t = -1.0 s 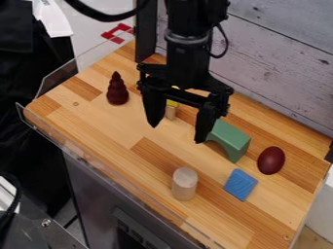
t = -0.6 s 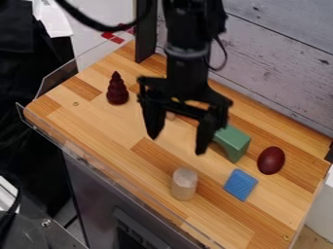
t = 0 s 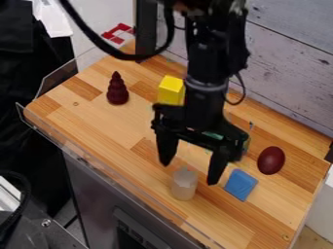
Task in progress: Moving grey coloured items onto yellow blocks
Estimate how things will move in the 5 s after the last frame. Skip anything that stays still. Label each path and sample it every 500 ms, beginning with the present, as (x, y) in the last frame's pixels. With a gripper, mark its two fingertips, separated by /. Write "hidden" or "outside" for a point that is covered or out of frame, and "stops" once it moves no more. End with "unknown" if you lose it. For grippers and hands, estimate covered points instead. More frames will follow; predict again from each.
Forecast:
grey wooden cylinder: (184, 184) (184, 184) (184, 184) (186, 152) (187, 120) (186, 91) (177, 73) (169, 58) (169, 56) (172, 65) (174, 73)
black robot gripper: (165, 165)/(211, 184) (155, 166)/(200, 185) (157, 177)/(201, 195) (161, 150)/(201, 165) (165, 122)/(201, 134) (167, 96)/(199, 106) (159, 79)/(189, 87) (152, 65)/(181, 71) (152, 61)/(181, 67) (155, 70)/(182, 75) (157, 77)/(184, 82)

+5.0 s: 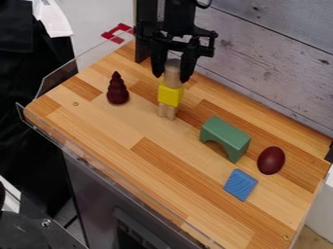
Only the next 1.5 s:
black robot gripper: (157, 77)/(184, 82) (150, 71)/(192, 79) (144, 51)/(196, 59) (150, 93)/(204, 110)

